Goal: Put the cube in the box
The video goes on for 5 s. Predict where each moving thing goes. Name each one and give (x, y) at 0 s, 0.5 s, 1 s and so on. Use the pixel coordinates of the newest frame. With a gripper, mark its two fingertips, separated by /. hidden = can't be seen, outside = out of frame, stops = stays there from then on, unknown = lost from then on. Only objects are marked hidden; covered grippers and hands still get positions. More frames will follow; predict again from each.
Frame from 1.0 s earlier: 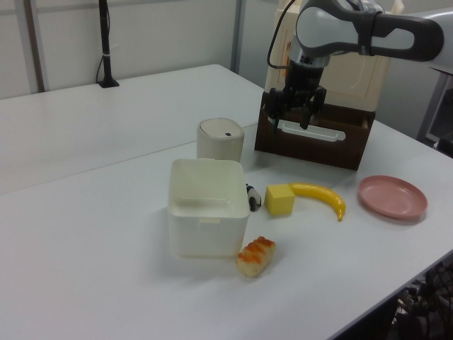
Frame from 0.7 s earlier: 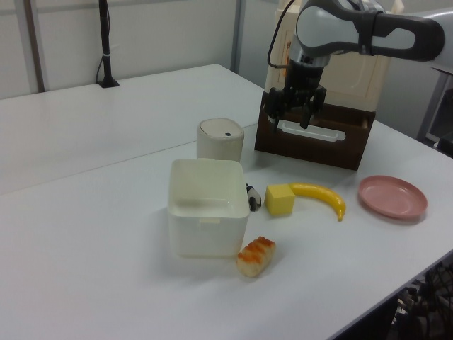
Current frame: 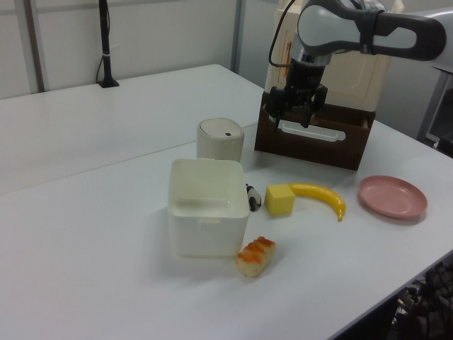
yellow cube: (280, 200) (280, 200) (280, 200) (280, 200) (280, 200) (280, 200) (280, 200) (280, 200) (279, 199) (279, 196) (281, 158)
gripper: (303, 126)/(274, 130) (303, 130)/(275, 134) (312, 131)/(283, 133) (317, 153)/(289, 155) (311, 168)/(284, 170) (305, 180)/(277, 181) (299, 186)/(271, 187) (296, 191)/(268, 191) (293, 200)/(267, 203) (288, 198)/(270, 199) (290, 161)/(271, 162)

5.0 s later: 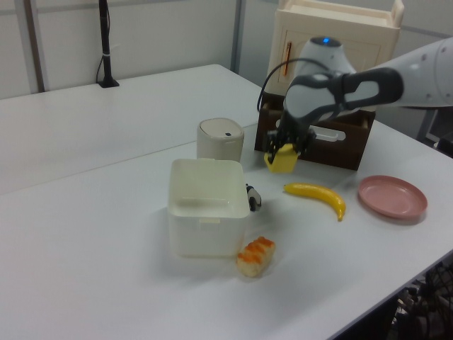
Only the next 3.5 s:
yellow cube: (281, 158) (265, 147) (231, 161) (216, 199) (213, 204) stops
gripper: (289, 161)/(271, 162) (270, 150)/(252, 151) (241, 156)/(220, 158) (244, 159)/(213, 161) (257, 156)/(225, 160) (295, 132)/(263, 140) (315, 126)/(285, 134) (315, 126)/(286, 133)

